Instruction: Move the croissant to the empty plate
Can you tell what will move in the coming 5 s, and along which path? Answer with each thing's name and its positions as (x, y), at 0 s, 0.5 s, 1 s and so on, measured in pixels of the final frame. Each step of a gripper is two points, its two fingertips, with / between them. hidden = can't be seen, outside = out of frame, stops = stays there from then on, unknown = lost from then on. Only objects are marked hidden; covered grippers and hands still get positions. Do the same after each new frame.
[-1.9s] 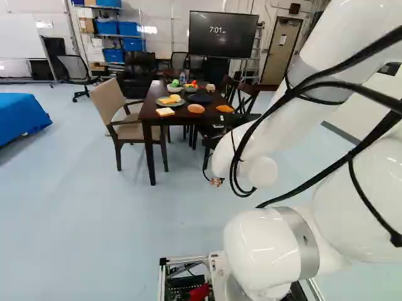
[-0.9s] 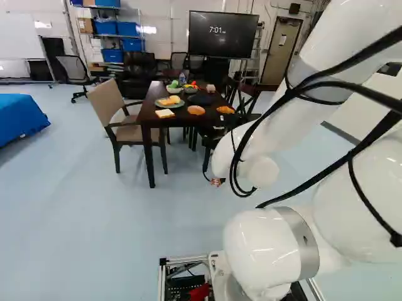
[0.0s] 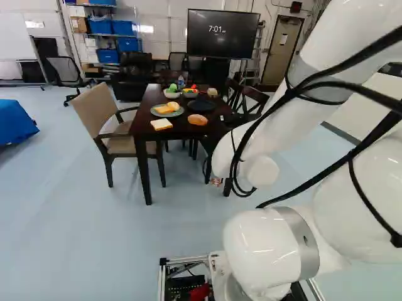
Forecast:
golden croissant: hidden hidden (236, 130) hidden hidden hidden hidden hidden hidden hidden (250, 153)
robot's right gripper: (208, 138)/(235, 138) (208, 138)/(235, 138) (208, 138)/(235, 138) (208, 138)/(235, 138) (208, 138)/(235, 138) (208, 138)/(235, 138) (208, 138)/(235, 138) (208, 138)/(235, 138) (212, 138)/(239, 138) (219, 131)/(247, 133) (225, 125)/(252, 128)

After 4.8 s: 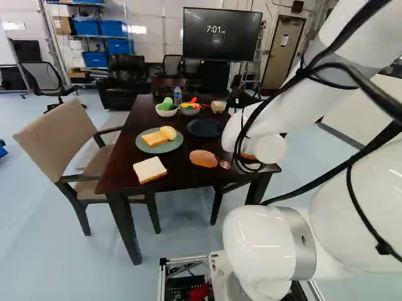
robot's right gripper: (224, 127)/(251, 130) (226, 123)/(253, 127) (227, 123)/(253, 128) (225, 127)/(251, 131) (227, 124)/(252, 135) (231, 121)/(253, 138) (234, 121)/(252, 141) (237, 122)/(252, 144) (242, 121)/(258, 141) (247, 122)/(262, 141) (246, 123)/(261, 143)

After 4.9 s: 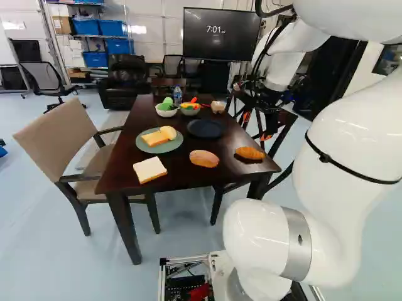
robot's right gripper: (246, 123)/(261, 143) (247, 126)/(258, 145) (248, 133)/(252, 150) (247, 140)/(249, 155) (244, 144)/(246, 160) (245, 143)/(246, 160) (245, 144)/(246, 160) (244, 146)/(245, 158) (245, 146)/(245, 157) stops

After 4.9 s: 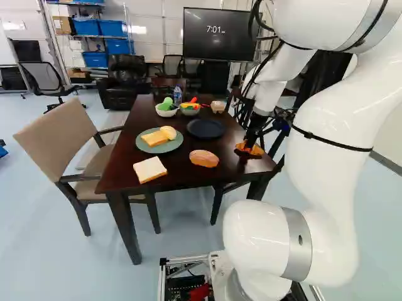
golden croissant: (250, 149) (250, 149) (250, 143) (249, 136) (243, 130) (235, 126) (227, 121) (220, 118) (215, 117) (211, 119) (209, 122)
robot's right gripper: (244, 149)/(245, 155) (244, 149)/(245, 155) (245, 144)/(246, 150) (245, 136)/(245, 142) (238, 129)/(238, 135) (231, 125)/(232, 131) (223, 122)/(223, 127) (216, 118)/(217, 124) (210, 117)/(212, 122) (205, 119)/(206, 124) (204, 122)/(205, 127)

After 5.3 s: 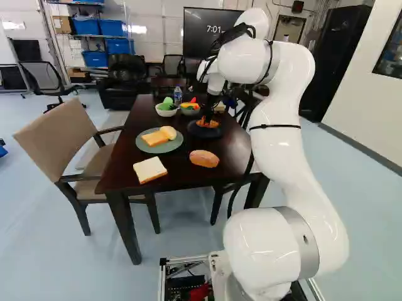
golden croissant: (207, 124) (207, 124) (207, 124) (207, 125) (207, 125) (207, 125) (207, 125) (207, 124) (207, 119) (208, 114) (209, 111)
robot's right gripper: (204, 124)/(205, 128) (204, 119)/(206, 130) (203, 115)/(207, 129) (204, 113)/(208, 128) (205, 109)/(209, 125) (205, 104)/(210, 120) stops

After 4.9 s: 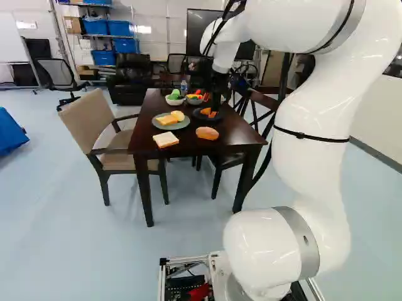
robot's right gripper: (206, 103)/(210, 119) (206, 103)/(210, 119) (206, 103)/(210, 119) (206, 104)/(212, 121) (206, 106)/(214, 124) (206, 109)/(218, 127) (206, 113)/(222, 131) (206, 120)/(227, 133) (206, 126)/(230, 135) (207, 132)/(232, 136) (207, 136)/(234, 137)

